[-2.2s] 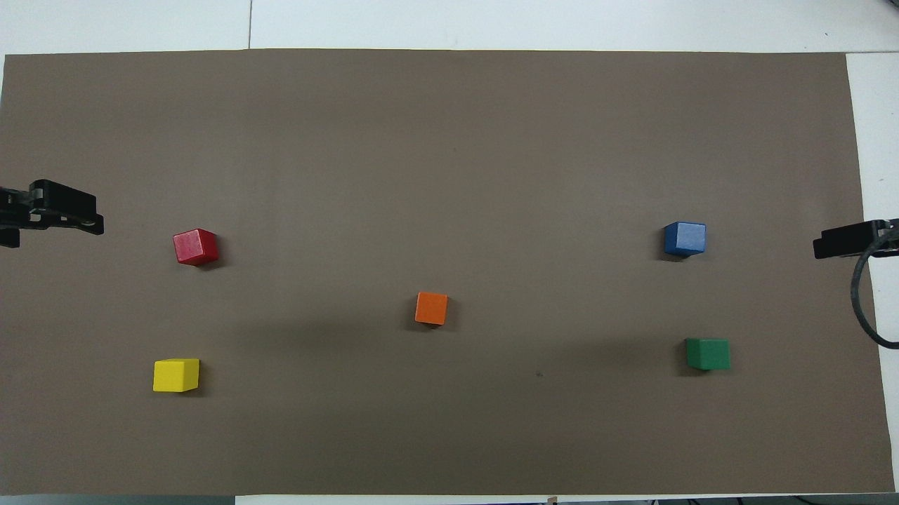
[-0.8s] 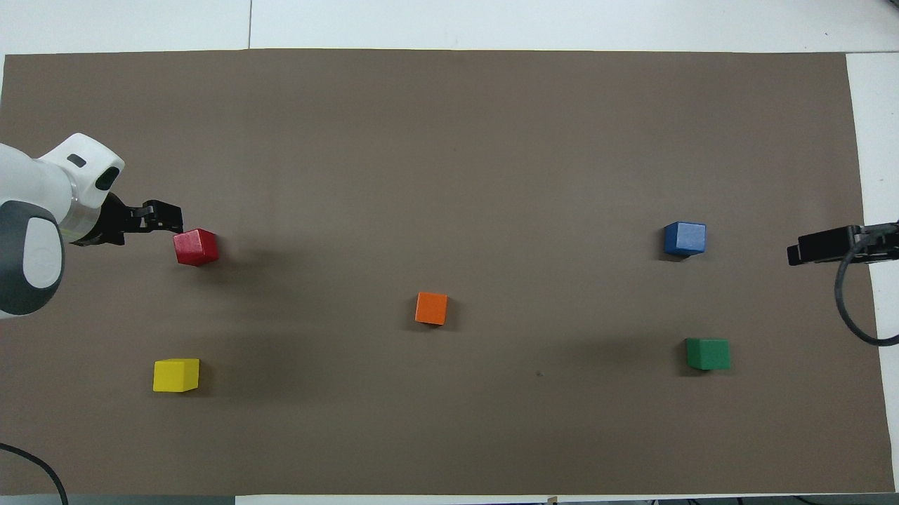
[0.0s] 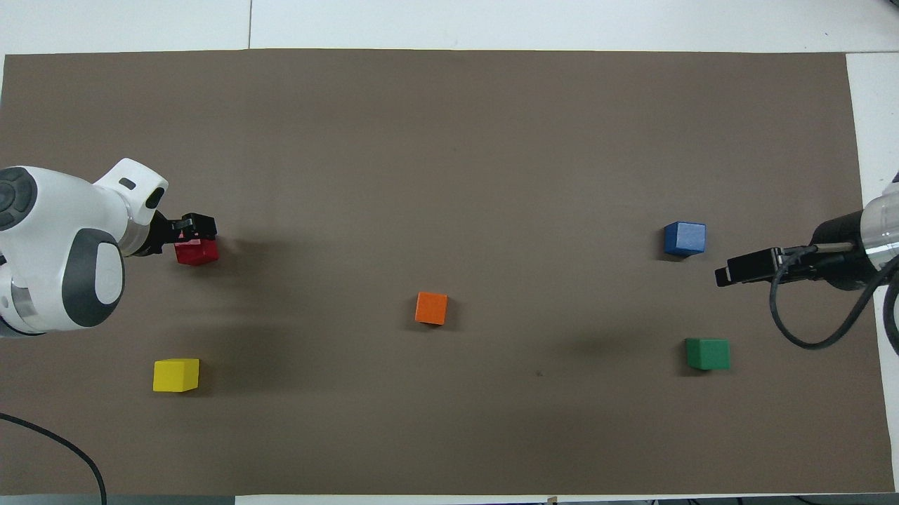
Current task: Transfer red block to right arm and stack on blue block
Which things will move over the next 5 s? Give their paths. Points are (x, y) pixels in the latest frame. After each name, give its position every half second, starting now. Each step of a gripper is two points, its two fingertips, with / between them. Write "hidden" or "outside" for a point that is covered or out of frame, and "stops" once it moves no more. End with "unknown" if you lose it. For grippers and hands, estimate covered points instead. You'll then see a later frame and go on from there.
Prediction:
red block: (197, 247) (194, 248) (181, 248) (185, 244) (320, 223) (344, 219) (359, 257) (358, 257) (361, 260) (363, 258) (369, 257)
robot's left gripper: (208, 233)/(159, 246) (212, 248)/(183, 257) (182, 233)/(153, 253) (261, 247)/(238, 289) (337, 199)/(332, 246) (381, 201)/(380, 249) (376, 233)/(376, 279) (377, 234)/(377, 280) (378, 237)/(378, 283) (381, 232)/(383, 277) (386, 232)/(388, 276)
robot's right gripper: (772, 276)/(717, 278) (692, 263)/(657, 261) (621, 239)/(602, 233) (540, 240)/(536, 234) (497, 271)/(513, 265) (450, 288)/(484, 280) (420, 271)/(470, 263) (388, 273)/(438, 266) (357, 255)/(403, 253) (338, 259)/(380, 257) (340, 258)/(369, 256)

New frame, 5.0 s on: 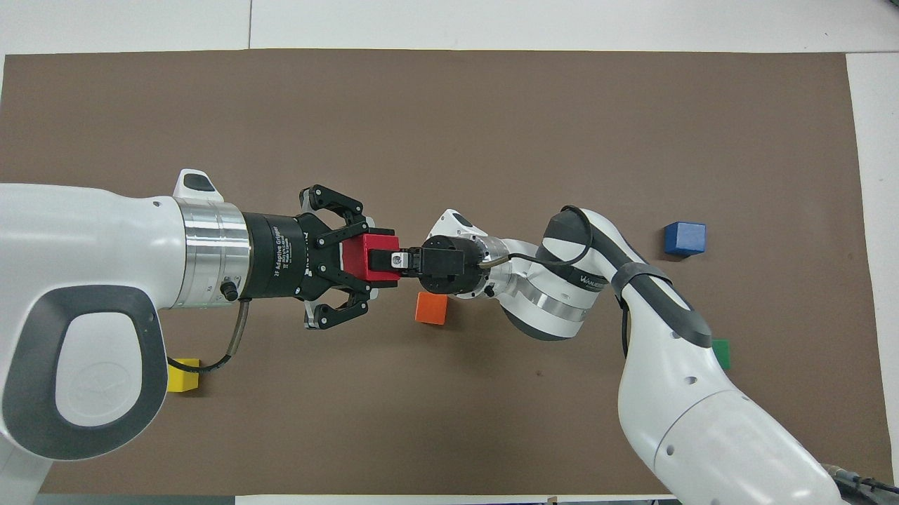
red block: (369, 257) (372, 253) (387, 238) (424, 223) (481, 221) (539, 235) (635, 261) (700, 260) (717, 246) (708, 237) (707, 236)
robot's left gripper: (386, 232)/(388, 276) (382, 227)/(386, 281) (269, 207)/(268, 291) (147, 204)/(124, 276) (91, 234)/(32, 283) (91, 205)/(20, 237) (84, 231)/(8, 249) (110, 215)/(37, 229) (111, 230)/(37, 243) (110, 220)/(36, 233) (110, 213)/(35, 225)
robot's right gripper: (340, 258)/(369, 256) (340, 256)/(369, 255) (354, 242)/(384, 241) (386, 220)/(404, 219) (457, 223)/(458, 222) (550, 240)/(536, 245) (635, 260)/(607, 268) (715, 264)/(678, 268) (721, 242)/(687, 244) stops

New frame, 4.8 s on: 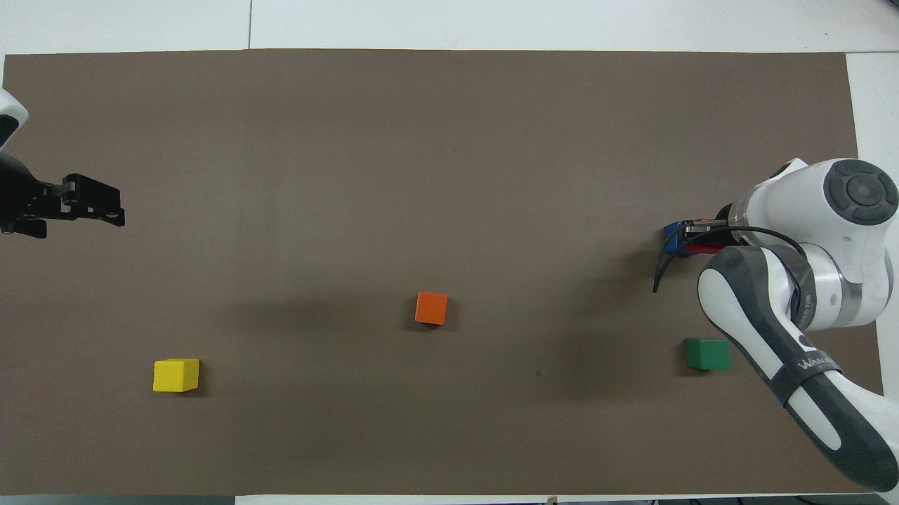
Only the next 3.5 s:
robot's right gripper: (717, 238)/(685, 238) (716, 241)/(684, 240) (715, 239)/(683, 239) (727, 240)/(679, 239) (749, 229)/(693, 227) (795, 208)/(730, 209) (872, 241)/(794, 247) (886, 257)/(808, 262)

